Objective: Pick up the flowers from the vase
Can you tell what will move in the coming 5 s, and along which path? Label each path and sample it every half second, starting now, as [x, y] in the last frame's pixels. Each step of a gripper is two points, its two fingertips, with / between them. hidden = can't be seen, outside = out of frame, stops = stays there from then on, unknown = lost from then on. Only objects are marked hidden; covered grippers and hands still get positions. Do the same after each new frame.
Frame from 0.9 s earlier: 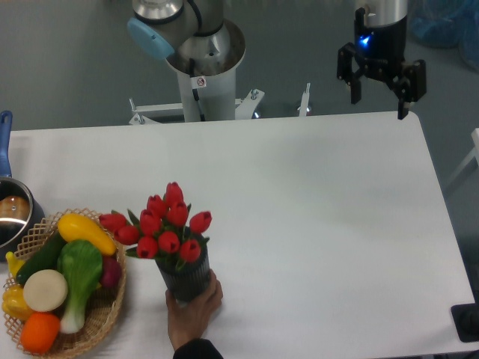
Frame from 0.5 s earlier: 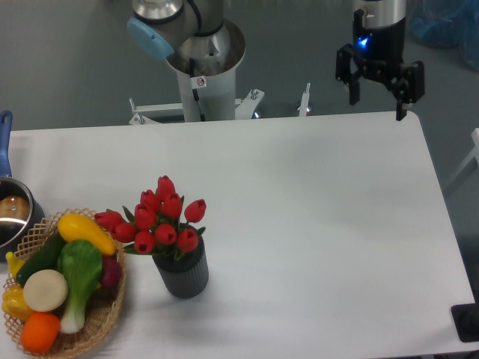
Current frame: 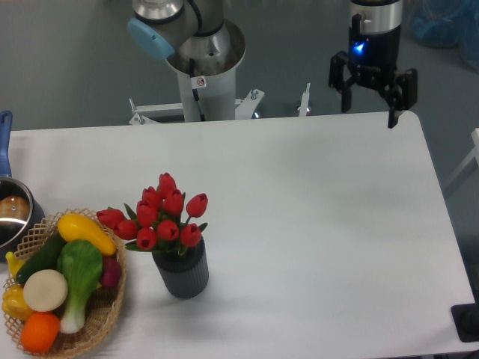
gripper: [390, 125]/[347, 111] [376, 140]/[328, 130] [366, 156]/[315, 145] [344, 182]/[293, 166] [318, 198]/[269, 175] [295, 206]/[250, 179] [267, 214]/[226, 186] [231, 224]/[199, 193] [200, 236]/[174, 201] [196, 242]/[170, 207] [183, 249]/[158, 212]

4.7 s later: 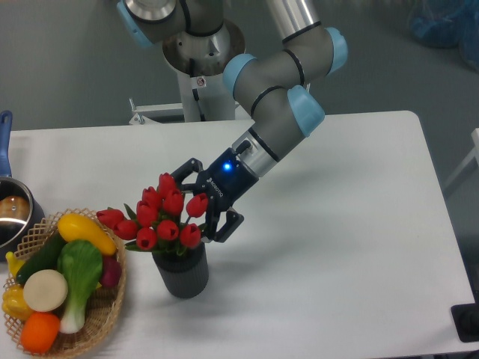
red tulip bouquet: [159, 222] [157, 223] [155, 225] [155, 226] [158, 220] [155, 206] [147, 185] [151, 166] [190, 144] [267, 133] [325, 145]
gripper: [190, 245]/[164, 208] [177, 252]/[153, 214] [172, 254]/[152, 220] [166, 248]/[158, 234] [172, 245]/[164, 233] [167, 232]/[158, 220] [154, 212]/[144, 199] [152, 197]/[141, 183] [201, 172]/[187, 160] [275, 158]/[260, 149] [352, 169]/[336, 163]

